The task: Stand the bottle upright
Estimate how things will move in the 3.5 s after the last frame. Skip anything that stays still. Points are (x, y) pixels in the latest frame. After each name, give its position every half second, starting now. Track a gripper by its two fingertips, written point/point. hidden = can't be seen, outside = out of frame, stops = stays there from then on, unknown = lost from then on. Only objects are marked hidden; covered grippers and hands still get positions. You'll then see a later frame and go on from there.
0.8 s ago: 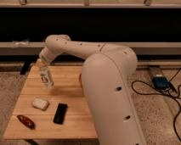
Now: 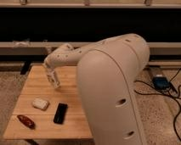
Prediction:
robot's right gripper: (45, 66)/(46, 66) (46, 67)/(47, 66) (47, 67)/(48, 67) (44, 71)/(51, 65) (41, 75)/(55, 63) (41, 76)/(56, 65) (42, 76)/(57, 65) (41, 69)/(56, 57)

